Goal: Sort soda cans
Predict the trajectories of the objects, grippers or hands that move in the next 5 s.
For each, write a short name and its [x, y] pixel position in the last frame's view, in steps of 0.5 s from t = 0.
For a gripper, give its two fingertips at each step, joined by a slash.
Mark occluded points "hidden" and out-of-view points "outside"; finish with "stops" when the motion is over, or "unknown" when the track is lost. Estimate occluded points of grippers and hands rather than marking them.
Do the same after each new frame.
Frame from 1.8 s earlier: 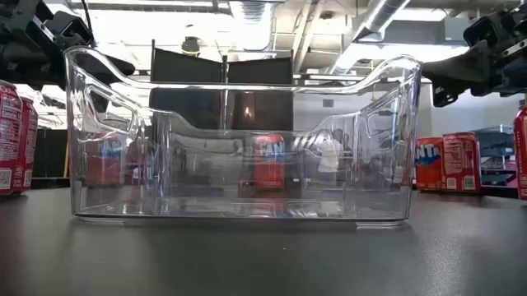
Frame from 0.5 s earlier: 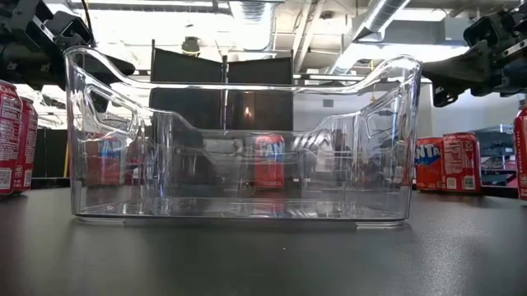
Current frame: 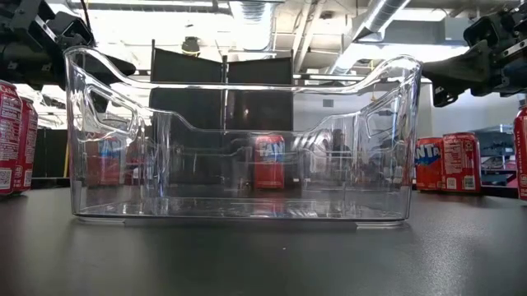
robot's left gripper: [133, 77]/[133, 77] [139, 64]/[138, 63] [146, 46]/[147, 33] outside [132, 31]/[147, 19] [110, 72]/[130, 73] [108, 91]/[128, 98] [104, 106]/[129, 113] [106, 111]/[130, 119] [107, 111]/[130, 118] [109, 113]/[138, 120]
robot's right gripper: [421, 72]/[419, 74] [421, 72]/[419, 74] [436, 3]/[433, 5] [429, 4]/[426, 8] [411, 12]/[410, 14] outside [369, 14]/[368, 35] [362, 37]/[368, 76] [361, 47]/[369, 84] [361, 20]/[363, 59] [361, 15]/[363, 56]

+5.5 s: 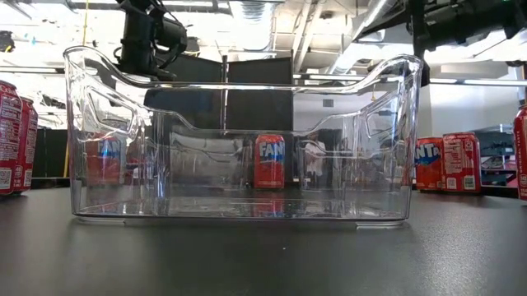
slim silver can with yellow label: [117, 154] [117, 154] [117, 154] [117, 154] [117, 154] [117, 154] [117, 154] [118, 147] [123, 112] [151, 92] [177, 91]
robot's left gripper: [114, 106]/[143, 112] [117, 108]/[146, 113] [98, 107]/[135, 115] [101, 111]/[136, 117] [98, 127]/[133, 132] [101, 128]/[133, 130] [106, 128]/[127, 130] [107, 124]/[130, 128] [115, 109]/[138, 110] [144, 62]/[164, 58] [189, 71]/[206, 66]
robot's right gripper: [361, 33]/[368, 69] [361, 33]/[368, 68] [359, 38]/[366, 73] [351, 49]/[360, 82] [352, 49]/[361, 82] [352, 52]/[362, 85] [354, 59]/[363, 89] [357, 62]/[366, 92] [357, 60]/[366, 91] [353, 47]/[360, 80] [352, 46]/[361, 80]

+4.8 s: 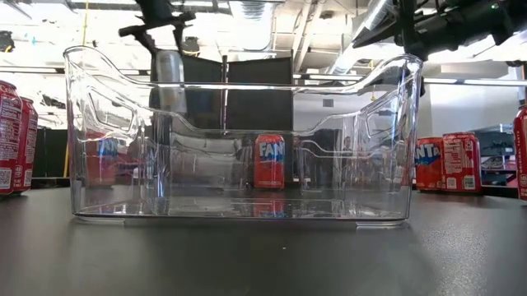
slim silver can with yellow label: [171, 82] [186, 105] [196, 126] [186, 137] [176, 148] [174, 154] stops
robot's left gripper: [170, 65]/[188, 61] [202, 87]/[219, 84] [190, 115]/[206, 116] [177, 131]/[194, 131] [169, 131]/[191, 131] [162, 88]/[184, 83] [152, 47]/[168, 33] [154, 26]/[164, 0] [171, 7]/outside [65, 11]/outside outside
robot's right gripper: [352, 47]/[360, 80] [353, 45]/[361, 80] [356, 49]/[366, 84] [358, 49]/[370, 84] [357, 45]/[369, 82] [354, 38]/[366, 78] [350, 36]/[360, 74] [353, 12]/[358, 51] [376, 16]/[391, 37] [362, 36]/[377, 54] [357, 44]/[371, 62]

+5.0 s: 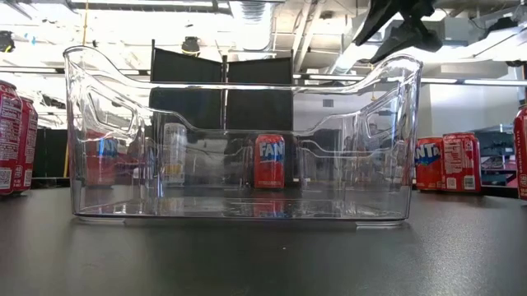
robot's right gripper: [357, 44]/[371, 62] [357, 41]/[368, 60] [353, 42]/[364, 62] [352, 45]/[363, 64] [349, 44]/[361, 64] [346, 38]/[357, 59] [347, 38]/[358, 58] [347, 38]/[358, 58] [350, 34]/[360, 55] [351, 33]/[360, 54] [362, 24]/[368, 45]

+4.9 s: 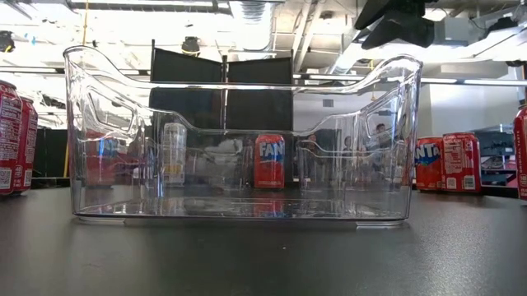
slim silver can: hidden hidden [156, 54] [182, 87] [172, 116] [161, 135] [161, 146] [161, 150] [160, 151] stops
robot's left gripper: outside outside [152, 40]/[174, 24] [164, 75]/[182, 72] [163, 99]/[178, 99] [145, 115]/[160, 119] [145, 124]/[161, 128] [150, 126]/[167, 129] [144, 126]/[161, 130] [145, 128]/[164, 131] [139, 114]/[158, 117]
robot's right gripper: [358, 29]/[364, 49] [383, 6]/[386, 32] [393, 10]/[397, 35] [364, 40]/[373, 57] [351, 59]/[361, 72] [351, 59]/[361, 73] [351, 60]/[361, 73] [352, 58]/[362, 72] [352, 56]/[362, 71] stops

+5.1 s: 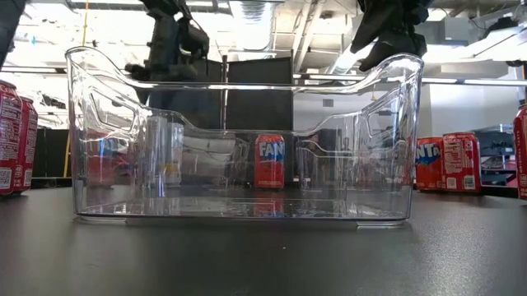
robot's left gripper: [143, 107]/[163, 109] [153, 53]/[173, 45] outside outside outside outside outside outside outside outside outside
robot's right gripper: [351, 53]/[361, 70] [352, 49]/[360, 68] [340, 30]/[347, 53] [351, 11]/[356, 39] outside/[363, 16] outside/[338, 11] outside/[338, 18] outside/[343, 26] [338, 15]/[348, 41] stops

